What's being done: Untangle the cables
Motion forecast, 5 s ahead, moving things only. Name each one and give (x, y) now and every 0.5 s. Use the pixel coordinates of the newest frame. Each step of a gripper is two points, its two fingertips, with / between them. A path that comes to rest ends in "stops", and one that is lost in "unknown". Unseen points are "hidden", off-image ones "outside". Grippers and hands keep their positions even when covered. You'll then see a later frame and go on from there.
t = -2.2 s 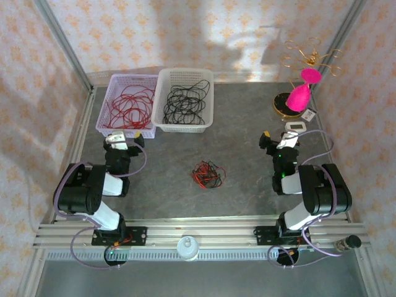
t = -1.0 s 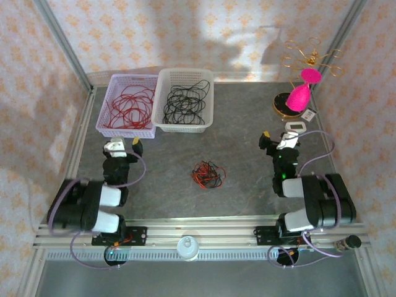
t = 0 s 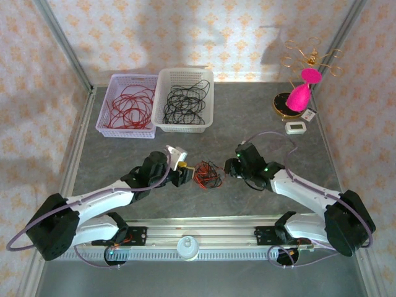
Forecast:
long red cable: (205, 174) (205, 174) (205, 174) (202, 173) (199, 171) (198, 171) (199, 171) (201, 169) (203, 164) (205, 159) (205, 154)
robot's left gripper: (186, 164)/(193, 169) (194, 172)/(198, 178) (198, 166)/(203, 175) (199, 172)/(199, 173) (198, 163)/(198, 163) (198, 164)/(198, 164) (201, 162)/(201, 162) (201, 160)/(201, 160) (203, 162)/(203, 162) (201, 153)/(201, 153) (196, 133)/(196, 133)
robot's right gripper: (227, 166)/(234, 167) (223, 170)/(227, 171) (224, 172)/(228, 173) (225, 173)/(228, 174) (217, 166)/(221, 166) (211, 157)/(216, 151) (204, 165)/(208, 156) (201, 155)/(204, 149) (206, 146)/(212, 144) (218, 156)/(226, 156) (227, 155)/(237, 155)

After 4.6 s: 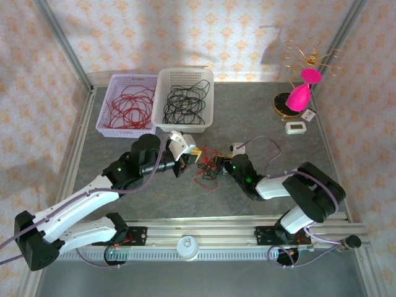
long red cable: (205, 158) (205, 153) (204, 147) (204, 141) (201, 119) (198, 104) (196, 112) (195, 120) (194, 126) (198, 124) (202, 122)
tangled black cable: (209, 168) (210, 171) (210, 174) (211, 176) stops
robot's left gripper: (200, 152)/(200, 152) (195, 125)/(195, 125) (198, 113)/(198, 113) (199, 112)/(199, 112) (196, 90)/(196, 90) (177, 51)/(177, 51) (149, 10)/(149, 10) (176, 72)/(176, 72) (191, 96)/(191, 96) (197, 106)/(197, 106) (187, 115)/(202, 127)
robot's right gripper: (219, 157)/(228, 156) (229, 155)/(239, 156) (233, 147)/(245, 147) (217, 158)/(226, 149) (190, 146)/(198, 138) (197, 153)/(205, 151) (198, 159)/(208, 157) (201, 131)/(213, 124) (199, 100)/(209, 88) (190, 103)/(192, 101) (206, 78)/(207, 78)

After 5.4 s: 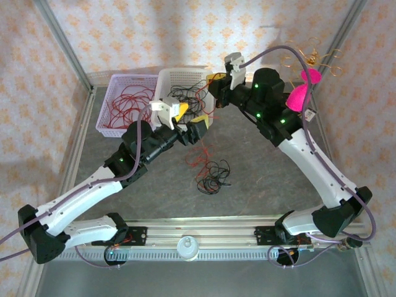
long red cable: (204, 118) (205, 121) (198, 116) (178, 106) (153, 101) (135, 77) (123, 62) (125, 80) (127, 95) (130, 105) (131, 107)
robot's left gripper: (188, 105)/(206, 115) (195, 98)/(202, 101) (181, 88)/(181, 88) (161, 77)/(161, 77) (133, 39)/(133, 39) outside outside (96, 14)/(96, 14) (111, 57)/(111, 57) (119, 81)/(119, 80) (116, 98)/(125, 95)
robot's right gripper: (207, 78)/(208, 78) (206, 87)/(207, 87) (227, 87)/(230, 86) (246, 74)/(248, 74) (236, 99)/(246, 99) (233, 130)/(242, 130) (232, 138)/(242, 138) (232, 139)/(241, 139) (232, 140)/(241, 140) (231, 142)/(240, 143) (231, 142)/(240, 144)

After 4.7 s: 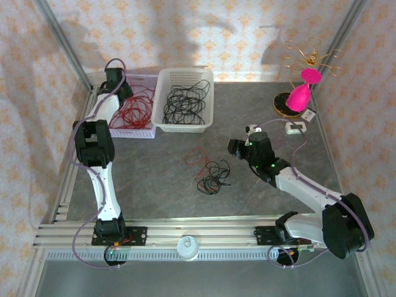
short red cable: (200, 166) (200, 166) (200, 166) (200, 166) (200, 166) (196, 161) (196, 153) (195, 152) (194, 152) (193, 151) (190, 146)
robot's left gripper: (119, 91)/(123, 90) (116, 101)/(126, 98) (135, 124)/(147, 121) (149, 156)/(160, 155) (151, 156)/(162, 155) (156, 152)/(167, 152) (172, 147)/(180, 148) (180, 143)/(185, 144) (181, 140)/(181, 140) (179, 145)/(179, 145) (174, 139)/(174, 139)
robot's right gripper: (231, 142)/(240, 143) (231, 144)/(240, 146) (222, 152)/(231, 152) (204, 149)/(213, 147) (201, 155)/(205, 154) (197, 147)/(197, 147) (200, 136)/(200, 136) (199, 139)/(199, 139) (198, 142)/(199, 141) (193, 137)/(202, 135) (190, 139)/(199, 138)

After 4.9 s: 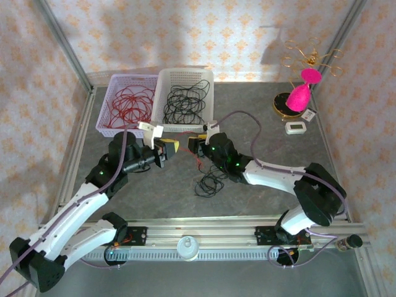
short red cable: (193, 150) (179, 127) (164, 114) (148, 108) (132, 102) (132, 105) (132, 108) stops
robot's left gripper: (178, 143)/(178, 143) (164, 122)/(164, 122) (152, 95)/(152, 95) (122, 72)/(122, 72) (115, 76)/(115, 76) (121, 92)/(121, 92) (117, 100)/(127, 95) (128, 123)/(142, 118) (169, 166)/(179, 168) (171, 160)/(183, 164) (175, 155)/(186, 163)
robot's right gripper: (191, 138)/(199, 137) (198, 154)/(206, 154) (205, 147)/(214, 147) (221, 157)/(230, 157) (223, 160)/(232, 159) (222, 162)/(232, 162) (221, 159)/(231, 159) (220, 160)/(231, 160) (208, 164)/(218, 166) (209, 167)/(215, 170) (207, 160)/(207, 161)

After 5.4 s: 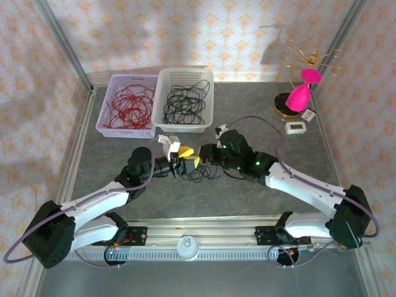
tangled black cable: (201, 171) (202, 172) (196, 175) (196, 174) (194, 163) (200, 161) (199, 162) (198, 162) (196, 161) (197, 159) (197, 157)
robot's left gripper: (193, 150)/(199, 158) (196, 154)/(201, 162) (196, 156)/(199, 162) (198, 155)/(198, 155) (197, 138)/(197, 138) (202, 132)/(202, 132) (203, 133)/(203, 133) (201, 133)/(201, 133) (198, 124)/(198, 124) (194, 110)/(194, 110) (187, 96)/(187, 96)
robot's right gripper: (199, 151)/(199, 152) (198, 150)/(198, 150) (192, 150)/(192, 150) (191, 144)/(195, 145) (213, 149)/(219, 146) (198, 153)/(202, 145) (189, 149)/(192, 145) (189, 155)/(192, 152) (188, 162)/(193, 158) (191, 160)/(196, 158) (191, 157)/(199, 154)

